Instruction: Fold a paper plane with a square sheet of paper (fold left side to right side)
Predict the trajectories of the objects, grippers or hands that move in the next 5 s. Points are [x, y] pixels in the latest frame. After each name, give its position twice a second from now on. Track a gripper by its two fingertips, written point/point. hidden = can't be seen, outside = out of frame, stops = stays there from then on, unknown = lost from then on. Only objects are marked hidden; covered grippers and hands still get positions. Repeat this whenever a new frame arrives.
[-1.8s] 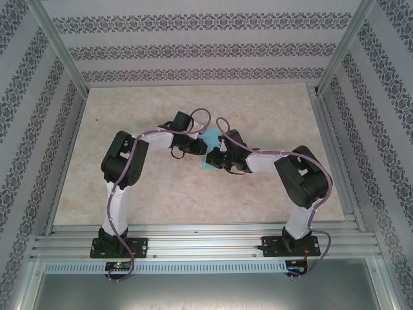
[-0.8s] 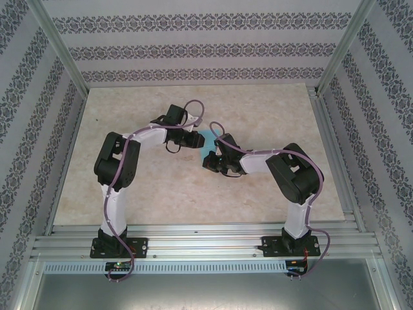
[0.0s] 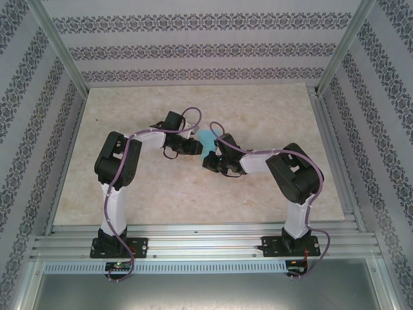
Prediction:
robot's right gripper: [204, 165]/[204, 165] [204, 165]/[204, 165] [204, 165]/[204, 165] [204, 164]/[206, 165] [207, 153]/[207, 153] [206, 157]/[206, 157] [205, 160]/[206, 161] [206, 163]/[206, 163] [200, 163]/[201, 163] [198, 168]/[199, 168] [201, 168]/[202, 168]

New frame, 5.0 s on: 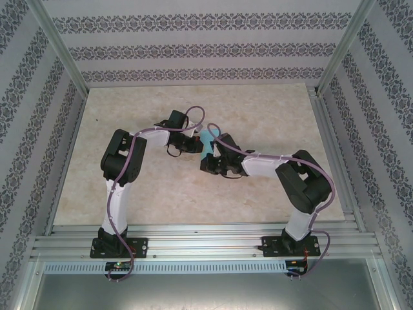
robot's left gripper: [203, 151]/[203, 151] [203, 151]/[203, 151] [199, 150]/[203, 150] [202, 164]/[204, 164] stops
robot's right gripper: [201, 168]/[202, 169] [207, 155]/[207, 155] [209, 156]/[209, 157] [209, 156]/[209, 157] [208, 156]/[209, 157] [208, 156]/[209, 157] [209, 156]/[210, 157] [207, 157]/[208, 157] [207, 158]/[207, 159] [211, 156]/[212, 156] [220, 150]/[221, 150]

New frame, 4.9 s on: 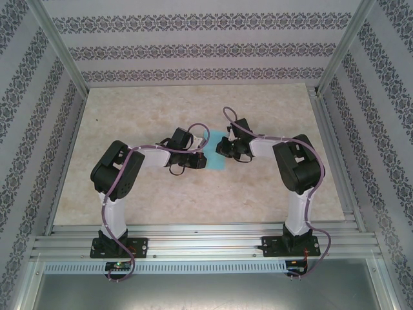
light blue paper sheet: [214, 150] [213, 151] [212, 151] [212, 151] [212, 151] [214, 152] [214, 152] [213, 151] [215, 146] [216, 140] [210, 128]
robot's left gripper: [205, 165]/[205, 165] [204, 164]/[206, 165] [191, 144]/[197, 144] [193, 150]/[200, 150] [199, 149]/[205, 149] [202, 152]/[205, 151] [203, 151]/[203, 151] [201, 150]/[201, 150] [200, 150]/[202, 150] [185, 143]/[196, 145] [190, 134]/[197, 131]
robot's right gripper: [218, 151]/[218, 151] [230, 144]/[232, 145] [230, 146]/[235, 150] [222, 150]/[227, 154] [221, 150]/[227, 154] [221, 150]/[227, 154] [220, 152]/[226, 156] [218, 150]/[224, 154] [216, 149]/[216, 149] [219, 132]/[219, 132] [218, 120]/[218, 120]

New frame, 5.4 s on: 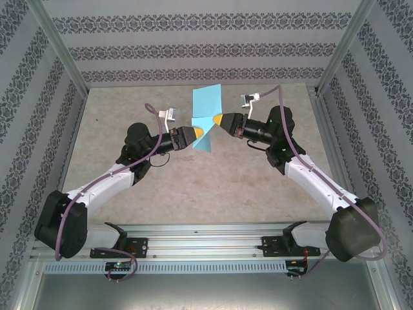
light blue paper sheet: [206, 118] [207, 119] [205, 141] [202, 153] [199, 166] [198, 171] [197, 171] [195, 170] [191, 170] [186, 169] [186, 170]
robot's left gripper: [201, 134]/[203, 132] [203, 135]/[203, 135] [196, 158]/[196, 158] [193, 178]/[197, 182] [185, 157]/[200, 159] [168, 159]/[181, 156] [168, 159]/[182, 156] [164, 162]/[177, 158] [161, 162]/[174, 158] [162, 173]/[172, 169] [170, 178]/[177, 173]
robot's right gripper: [213, 120]/[213, 120] [220, 121]/[222, 123] [270, 137]/[278, 141] [277, 148]/[286, 152] [240, 160]/[247, 163] [214, 166]/[222, 169] [208, 162]/[216, 166] [199, 154]/[206, 158] [190, 153]/[197, 155] [185, 155]/[191, 156] [185, 155]/[191, 156]

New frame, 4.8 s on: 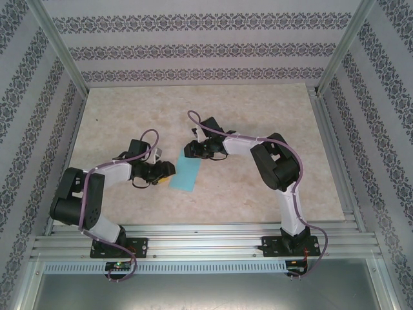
robot's left gripper: [168, 178]/[176, 173] [172, 177]/[178, 172] [176, 171]/[181, 168] [180, 166]/[181, 165] [183, 168]/[183, 168] [183, 170]/[183, 170] [183, 170]/[183, 170] [179, 167]/[184, 165] [183, 151]/[186, 149] [192, 162]/[193, 162] [193, 162]/[195, 161]
robot's right gripper: [185, 155]/[191, 156] [184, 156]/[191, 156] [184, 156]/[190, 156] [185, 156]/[191, 156] [190, 169]/[199, 166] [175, 194]/[185, 184] [177, 191]/[181, 187] [183, 190]/[183, 190] [186, 190]/[186, 190] [188, 187]/[188, 187] [193, 180]/[193, 180]

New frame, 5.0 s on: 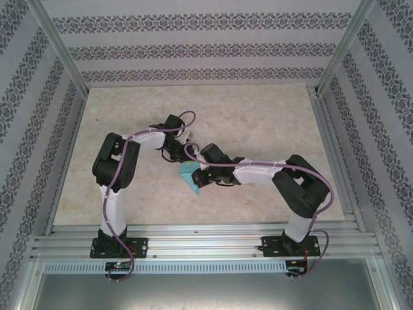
robot's left gripper: [193, 162]/[195, 161] [194, 162]/[195, 161] [194, 162]/[195, 161] [194, 162]/[195, 161] [194, 162]/[195, 161] [194, 162]/[195, 161] [194, 162]/[195, 161] [194, 162]/[195, 161] [194, 161]/[196, 161] [185, 145]/[189, 144] [178, 167]/[180, 166]

